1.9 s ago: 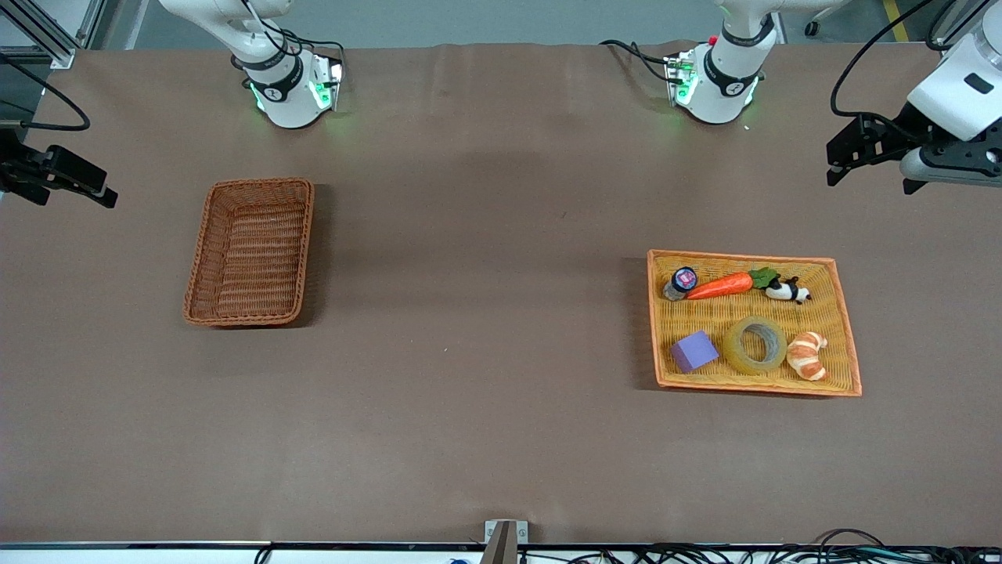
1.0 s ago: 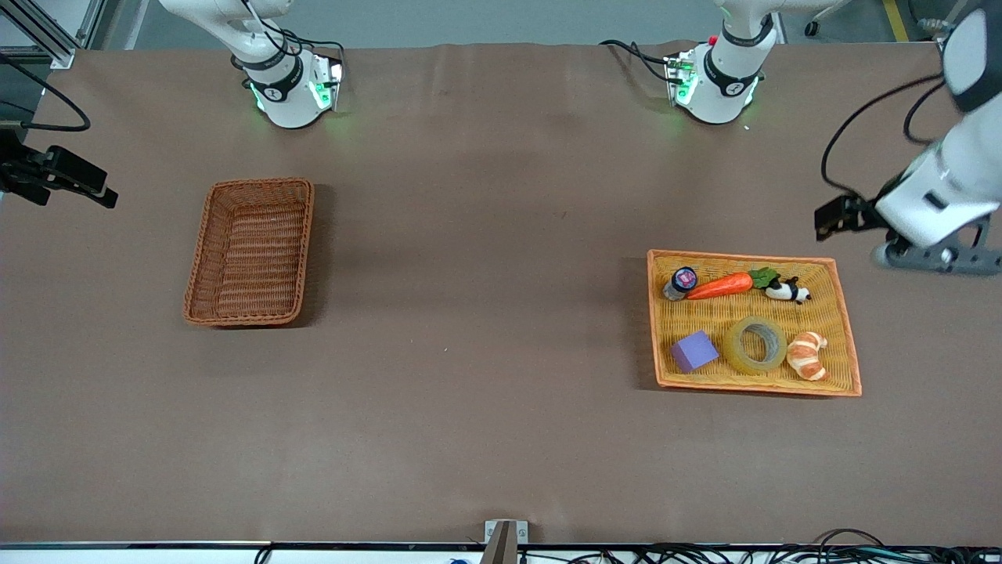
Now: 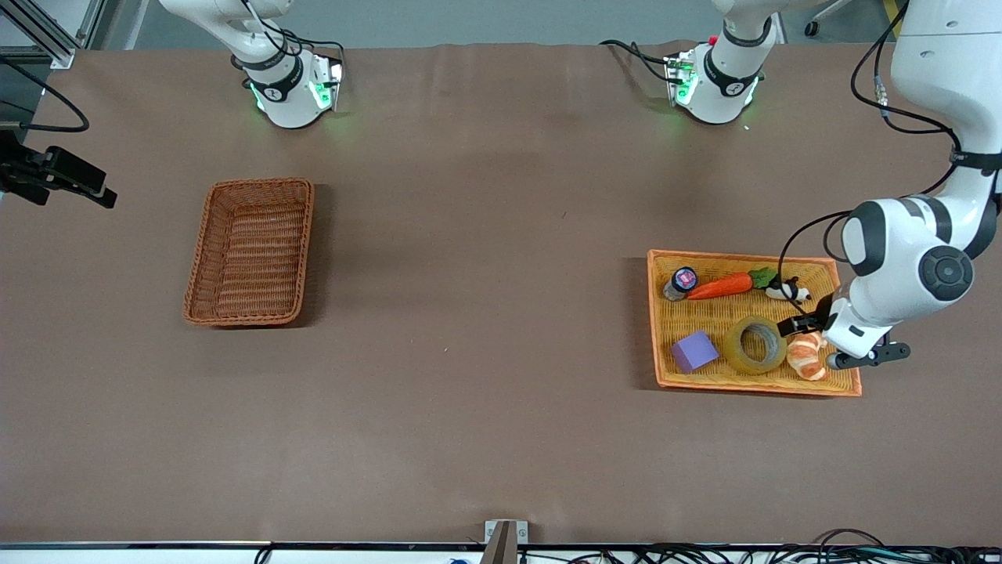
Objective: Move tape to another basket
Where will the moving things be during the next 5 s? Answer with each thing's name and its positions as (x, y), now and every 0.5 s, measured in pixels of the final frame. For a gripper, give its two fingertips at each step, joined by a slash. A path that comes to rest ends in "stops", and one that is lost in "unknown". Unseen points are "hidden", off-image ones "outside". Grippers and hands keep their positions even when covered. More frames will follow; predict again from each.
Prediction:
yellow tape roll: (755, 345) (755, 345) (756, 347) (758, 351) (702, 333) (601, 299) (490, 277) (473, 278) (465, 280) stops
robot's left gripper: (783, 333)/(819, 326) (767, 339)/(796, 328) (765, 341)/(785, 333) (772, 344)/(781, 341) (758, 333)/(768, 330) (629, 296)/(639, 296) (506, 272)/(516, 272) (478, 277)/(488, 277) (499, 308)/(543, 306) (751, 294)/(820, 288) (835, 253)/(908, 249)
robot's right gripper: (49, 199)/(112, 202) (49, 199)/(112, 202) (49, 199)/(112, 202) (49, 199)/(112, 202) (49, 199)/(111, 202) (49, 199)/(111, 202) (49, 199)/(111, 202) (50, 199)/(112, 202) (98, 216)/(160, 214) (326, 259)/(378, 260) (411, 270)/(456, 269)

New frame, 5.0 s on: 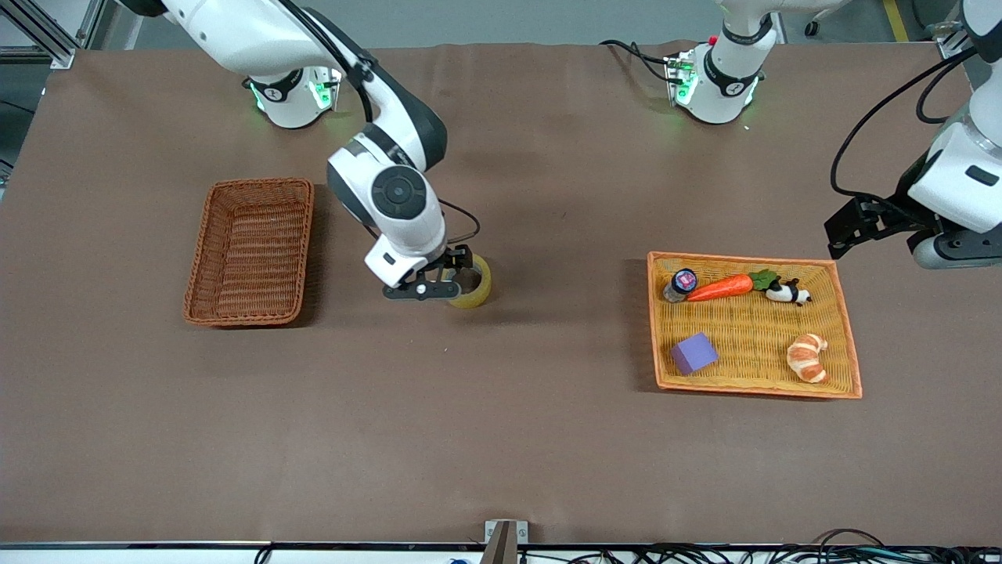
yellow tape roll: (465, 280) (465, 280) (465, 280) (465, 280) (461, 285) (394, 275) (317, 257) (239, 239) (237, 239) (247, 241) (257, 244)
robot's left gripper: (835, 253)/(908, 248) (854, 222)/(924, 217) (852, 186)/(923, 185) (845, 187)/(916, 187) (837, 185)/(908, 187) stops
robot's right gripper: (411, 270)/(456, 269) (425, 274)/(466, 269) (427, 283)/(465, 279) (439, 285)/(452, 284) (437, 287)/(447, 288) (360, 274)/(372, 276) (215, 252)/(228, 253) (196, 239)/(208, 239) (222, 241)/(232, 241) (234, 245)/(243, 244) (233, 248)/(242, 248)

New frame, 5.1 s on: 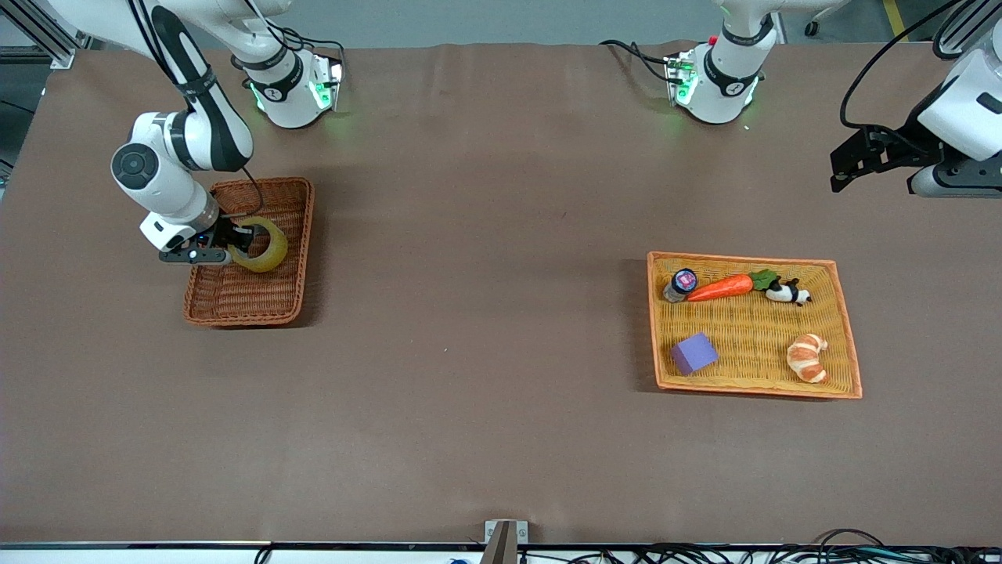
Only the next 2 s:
robot's right gripper: (233, 248)/(242, 248) (226, 249)/(247, 249) (170, 247)/(217, 249) (102, 245)/(160, 249) (6, 197)/(74, 204)

